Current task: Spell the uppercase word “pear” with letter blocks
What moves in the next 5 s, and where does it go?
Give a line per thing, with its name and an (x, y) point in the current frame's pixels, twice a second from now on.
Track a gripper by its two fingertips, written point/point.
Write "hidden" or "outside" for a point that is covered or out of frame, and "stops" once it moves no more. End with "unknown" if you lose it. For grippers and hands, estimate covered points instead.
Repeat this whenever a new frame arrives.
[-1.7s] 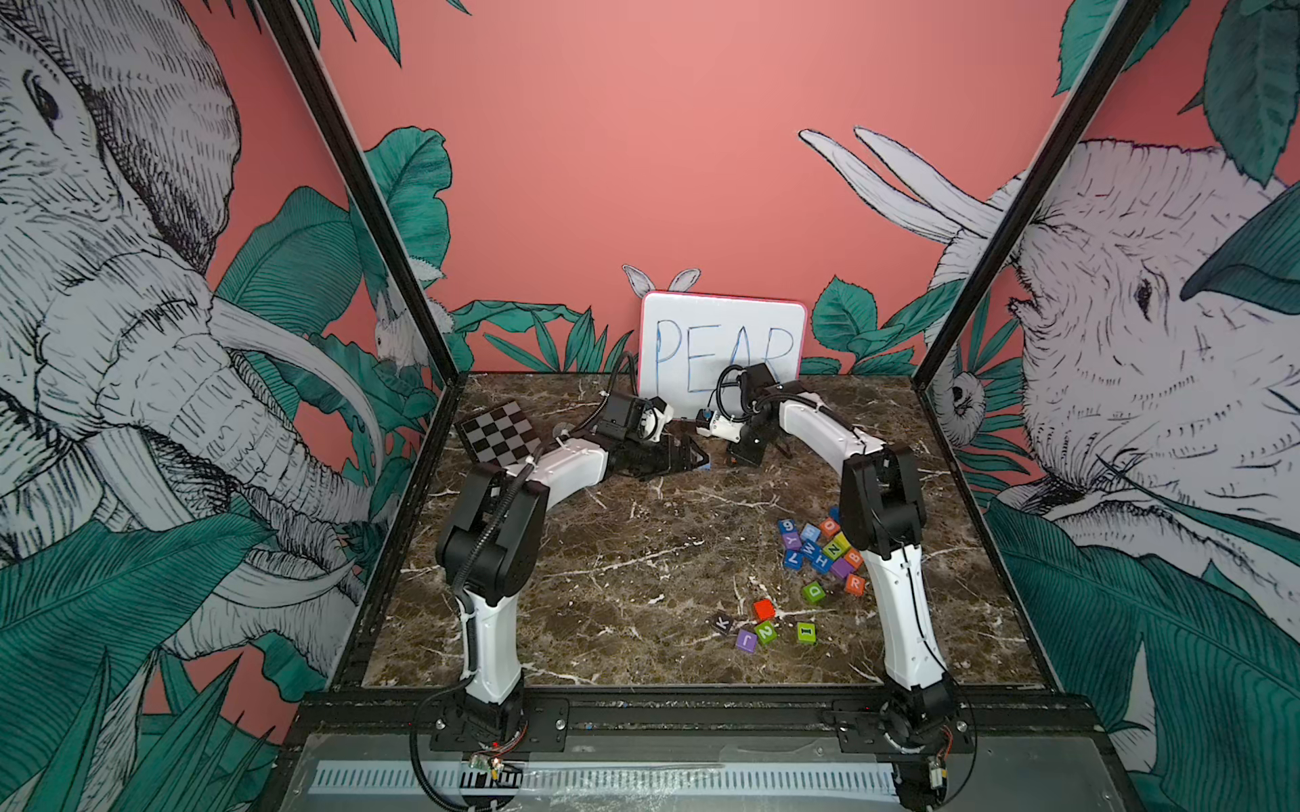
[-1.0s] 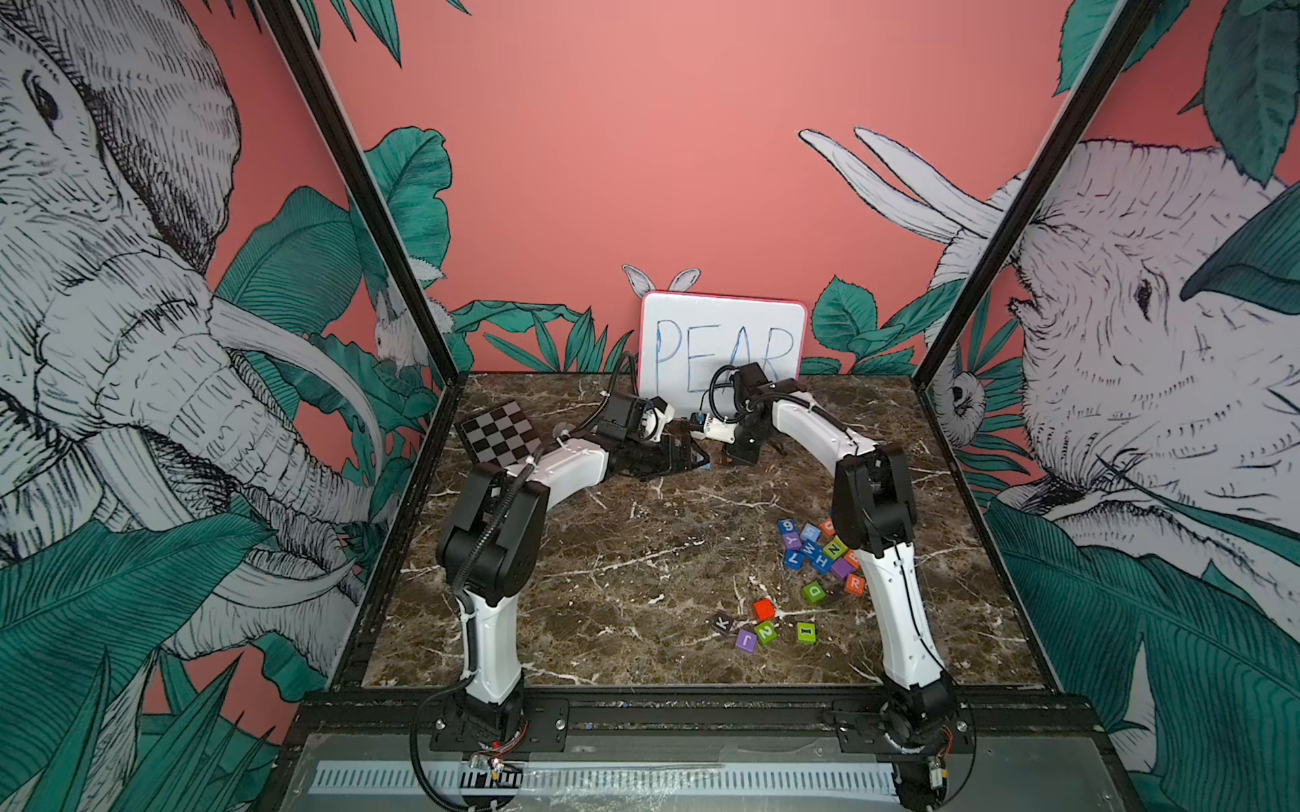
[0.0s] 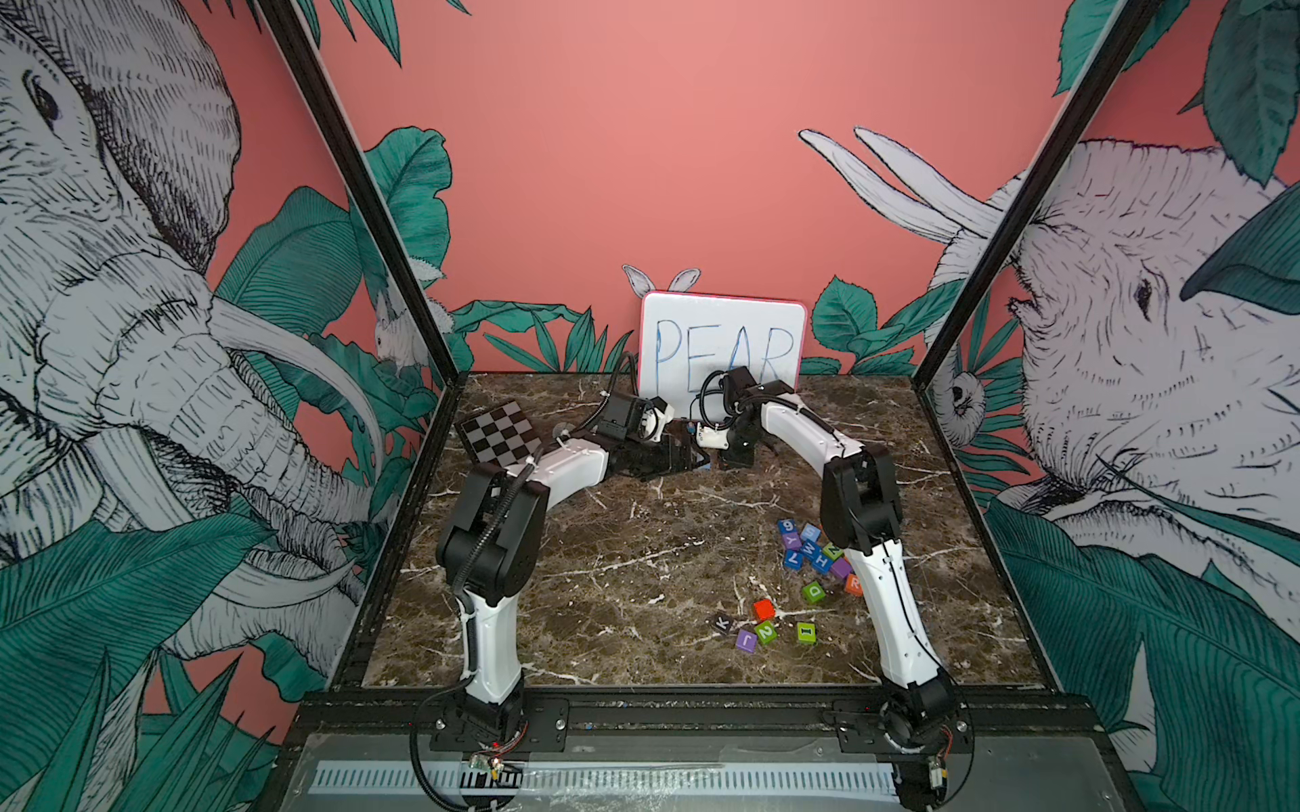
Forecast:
robot's left gripper: (677, 468)/(708, 460) (677, 468)/(708, 459) (676, 469)/(708, 460) (676, 469)/(708, 460) (676, 469)/(708, 460) (676, 469)/(707, 460) (673, 474)/(705, 466) (704, 506)/(740, 505) (731, 511)/(766, 512) stops
robot's right gripper: (719, 468)/(720, 458) (717, 469)/(717, 458) (718, 469)/(717, 458) (718, 470)/(718, 456) (718, 470)/(718, 455) (716, 461)/(716, 445) (742, 453)/(753, 440) (805, 521)/(830, 520) (841, 578)/(866, 587) stops

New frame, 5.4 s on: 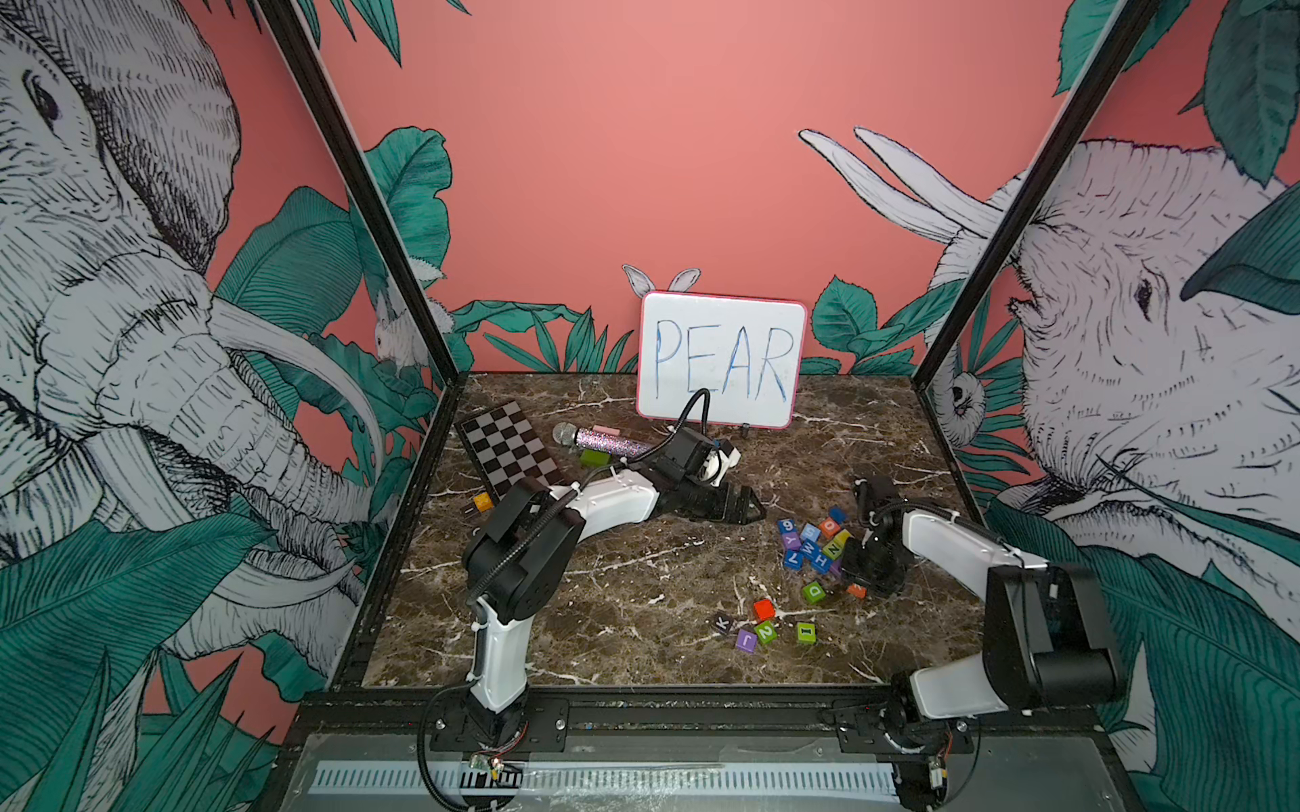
orange letter R block: (857, 589) (859, 589) (858, 588) (855, 585) hidden hidden (763, 470) (750, 463) stops
robot's left gripper: (730, 514)/(765, 515) (731, 514)/(766, 515) (731, 514)/(766, 514) (731, 507)/(766, 505) (704, 481)/(738, 474) (697, 465)/(729, 456) (691, 457)/(721, 447) stops
robot's right gripper: (848, 581)/(865, 590) (850, 581)/(865, 589) (852, 582)/(867, 590) (839, 567)/(853, 574) (805, 522)/(818, 527) (771, 482)/(782, 486) (753, 460)/(764, 463) (742, 459)/(753, 462) stops

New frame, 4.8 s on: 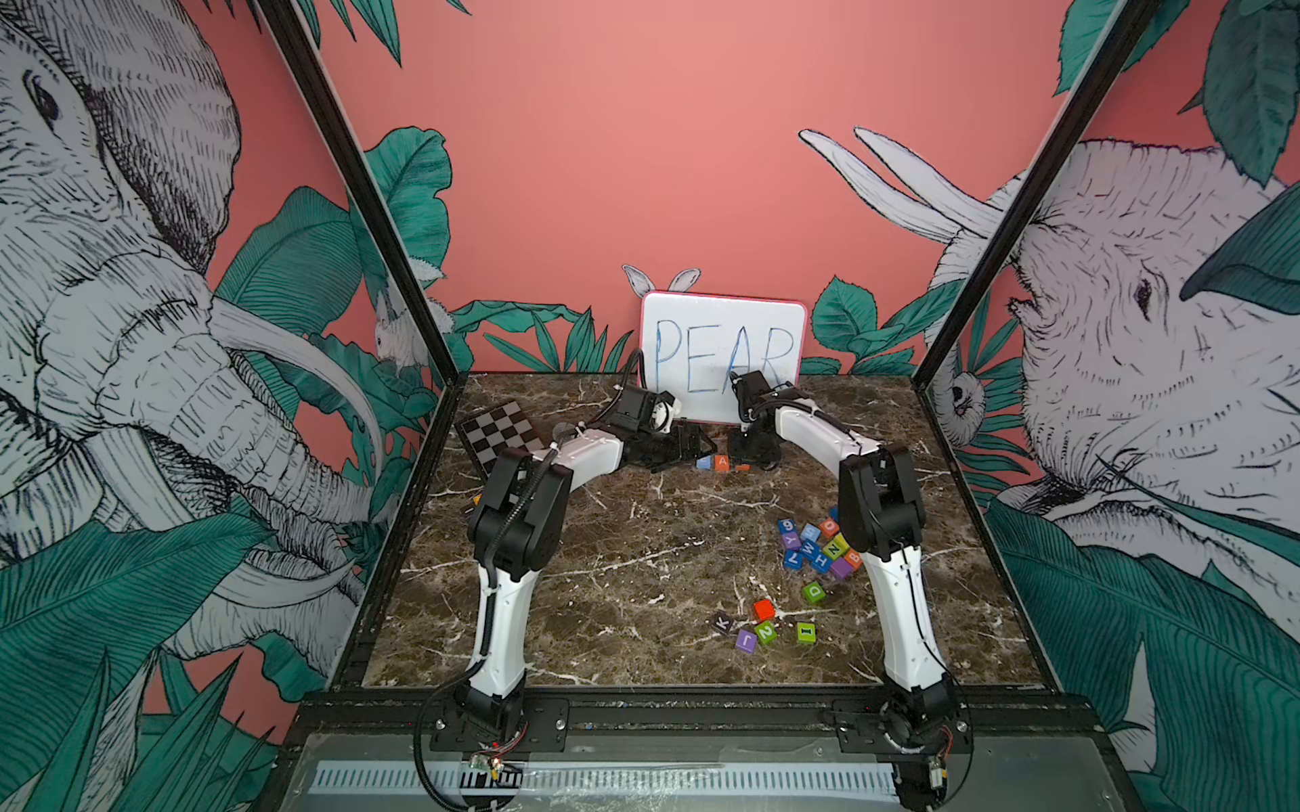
robot's left gripper: (685, 460)/(715, 449) (685, 460)/(715, 449) (685, 461)/(715, 450) (684, 462)/(715, 451) (684, 462)/(714, 451) (684, 459)/(715, 448) (684, 459)/(715, 448) (684, 460)/(714, 449) (683, 455)/(714, 444) (665, 469)/(698, 460) (645, 476)/(682, 471)
robot's right gripper: (733, 462)/(745, 463) (732, 462)/(746, 463) (732, 463)/(746, 465) (733, 463)/(746, 464) (732, 460)/(745, 462) (732, 460)/(745, 462) (731, 460)/(745, 463) (731, 458)/(746, 460) (733, 458)/(748, 460) (756, 457)/(772, 458) (793, 477)/(811, 473)

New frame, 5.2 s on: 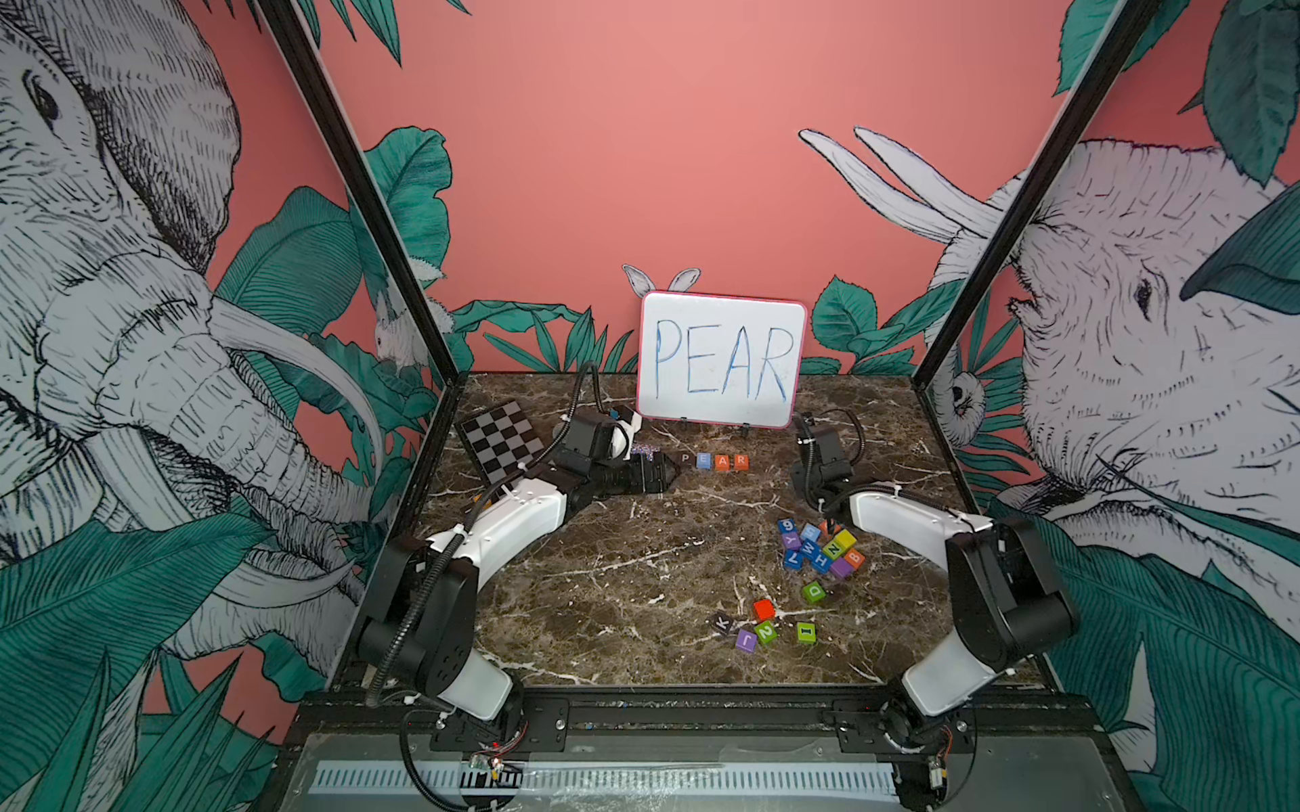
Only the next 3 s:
robot's left gripper: (642, 475)/(679, 470) (636, 479)/(674, 476) (616, 475)/(657, 474) (591, 478)/(635, 478) (551, 467)/(600, 471) (507, 490)/(551, 499) (511, 475)/(554, 481)
robot's right gripper: (805, 466)/(823, 462) (823, 468)/(846, 464) (824, 492)/(851, 487) (844, 484)/(877, 483) (834, 484)/(880, 484) stops

